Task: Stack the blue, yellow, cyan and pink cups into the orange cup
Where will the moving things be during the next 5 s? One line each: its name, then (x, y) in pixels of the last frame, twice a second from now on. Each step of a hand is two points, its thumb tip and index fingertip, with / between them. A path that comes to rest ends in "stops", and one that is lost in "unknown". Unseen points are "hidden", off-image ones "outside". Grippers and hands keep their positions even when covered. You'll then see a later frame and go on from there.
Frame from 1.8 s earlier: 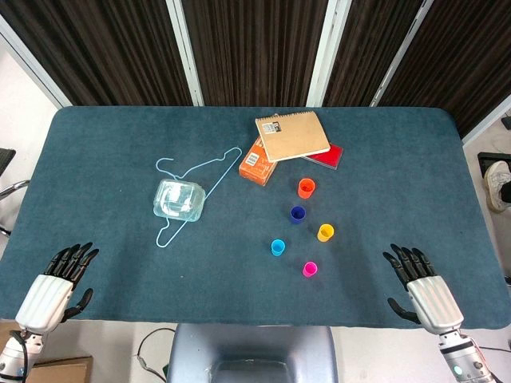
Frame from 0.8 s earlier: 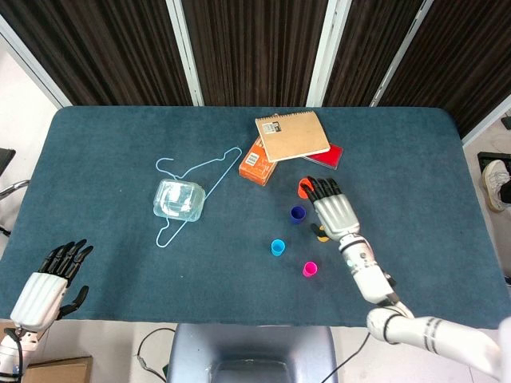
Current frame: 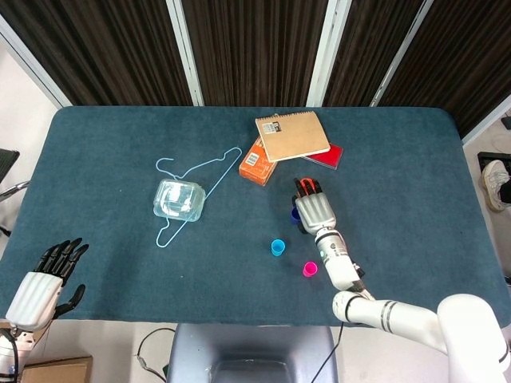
dark blue cup: (297, 215) (303, 189) stops
yellow cup: hidden (325, 233) (325, 233) (325, 233) (325, 233) (325, 233) (324, 230) (318, 199) (310, 186) hidden (307, 188)
left robot hand: (83, 285)/(88, 245) (83, 285)/(89, 245) (84, 284)/(89, 244) (85, 285)/(90, 245) (89, 286)/(95, 246) (90, 286)/(98, 247) (91, 286)/(98, 247) (92, 286)/(99, 247) (89, 284)/(97, 245) stops
right robot hand: (299, 223)/(293, 201) (303, 197)/(303, 177) (308, 194)/(307, 173) (307, 199)/(304, 166) (322, 229)/(313, 193) (331, 242)/(322, 216) (327, 237)/(323, 218) (319, 206)/(318, 188) (311, 193)/(312, 174) (302, 198)/(300, 168) (293, 236)/(283, 203)

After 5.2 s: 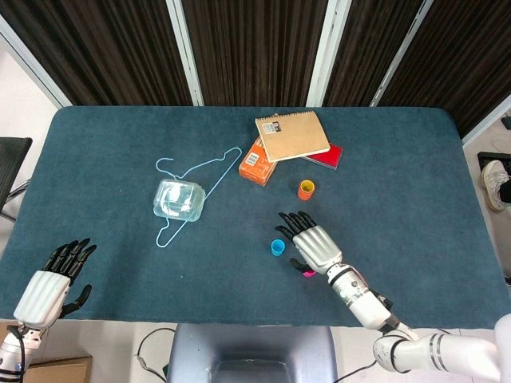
cyan cup: (278, 247) (278, 247) (284, 232) (312, 176) (310, 180) (307, 187) stops
pink cup: (310, 269) (310, 269) (310, 269) (310, 269) (310, 269) (310, 269) (310, 269) (310, 269) (310, 269) (310, 264) (312, 219)
right robot hand: (291, 259)/(275, 228) (281, 255)/(271, 234) (284, 239)/(280, 223) (311, 184)/(311, 167) (308, 188)/(310, 171) (303, 195)/(302, 160) (311, 264)/(294, 232) (314, 280)/(299, 256) (312, 276)/(302, 259) (310, 271)/(303, 257) (311, 226)/(308, 211)

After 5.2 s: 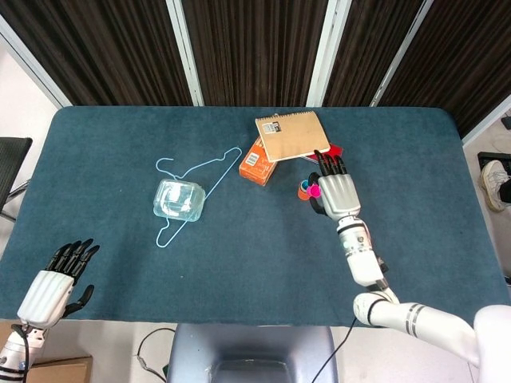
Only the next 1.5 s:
right robot hand: (311, 198)/(310, 183) (309, 190)/(308, 174) (309, 198)/(307, 178) (323, 223)/(316, 184)

